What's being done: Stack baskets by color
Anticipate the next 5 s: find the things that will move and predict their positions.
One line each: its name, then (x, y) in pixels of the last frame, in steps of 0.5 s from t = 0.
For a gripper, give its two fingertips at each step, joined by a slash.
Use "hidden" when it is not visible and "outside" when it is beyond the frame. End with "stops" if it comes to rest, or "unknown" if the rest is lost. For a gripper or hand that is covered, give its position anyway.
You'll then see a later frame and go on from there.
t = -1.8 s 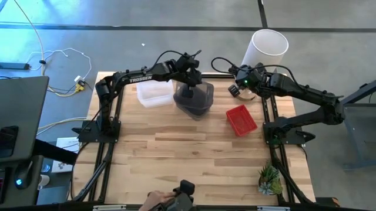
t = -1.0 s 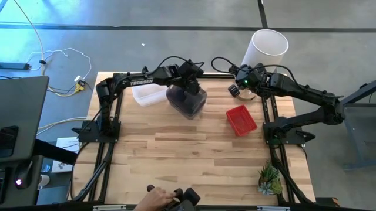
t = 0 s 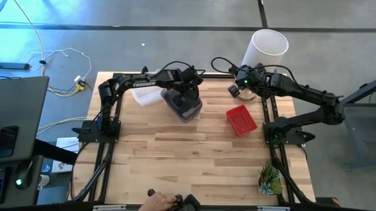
dark gray translucent basket: (182, 103) (182, 104) (183, 104) (183, 104) (183, 103) (183, 103) (184, 102) (185, 100) (188, 95) (191, 90) (191, 88)
dark gray translucent basket: (182, 104) (182, 105) (183, 105) (183, 105) (183, 105) (183, 105) (184, 104) (185, 101) (188, 97) (191, 92) (191, 90)
robot's left gripper: (194, 94)/(194, 94) (196, 95)/(194, 99) (195, 93)/(192, 97) (189, 90)/(186, 95) (179, 100)/(177, 104) (177, 112)/(175, 117) (178, 119)/(176, 124) (187, 112)/(186, 117) (194, 101)/(193, 106) (183, 101)/(183, 107) (162, 107)/(162, 112)
robot's right gripper: (237, 76)/(239, 75) (237, 78)/(239, 77) (237, 79)/(239, 77) (237, 80)/(239, 78) (236, 82)/(238, 80) (237, 85)/(238, 83) (236, 86)/(238, 84) (235, 85)/(237, 83) (235, 84)/(237, 82) (235, 84)/(237, 82) (234, 87)/(235, 85)

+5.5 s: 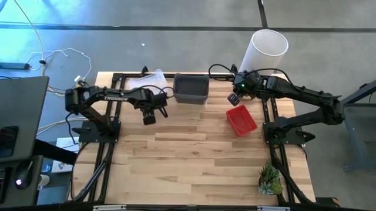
clear white plastic basket: (150, 87) (146, 81) stops
small red basket: (241, 120) (241, 120) (241, 120) (241, 120) (241, 120) (241, 120) (241, 120) (233, 121) (220, 121) (207, 119) (198, 121)
robot's left gripper: (149, 106)/(149, 111) (141, 96)/(143, 101) (145, 99)/(146, 103) (154, 104)/(155, 109) (155, 105)/(155, 110) (155, 106)/(155, 111) (155, 106)/(155, 111) (154, 106)/(154, 111) (155, 102)/(155, 108) stops
robot's right gripper: (233, 87)/(235, 85) (232, 90)/(233, 88) (233, 103)/(234, 101) (231, 115)/(233, 114) (229, 123)/(231, 122) (229, 122)/(233, 119) (229, 125)/(234, 122) (229, 129)/(231, 128) (213, 131)/(213, 130) (204, 129)/(204, 128) (197, 131)/(197, 130)

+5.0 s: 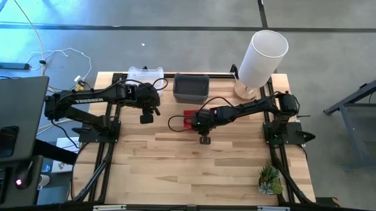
robot's left gripper: (154, 102)/(155, 108) (155, 103)/(155, 108) (163, 111)/(163, 117) (158, 118)/(158, 124) (151, 124)/(151, 130) (148, 121)/(148, 127) (146, 112)/(147, 118) stops
robot's right gripper: (197, 131)/(197, 130) (196, 133)/(197, 129) (199, 130)/(200, 125) (208, 118)/(208, 112) (219, 117)/(220, 112) (233, 114)/(234, 109) stops

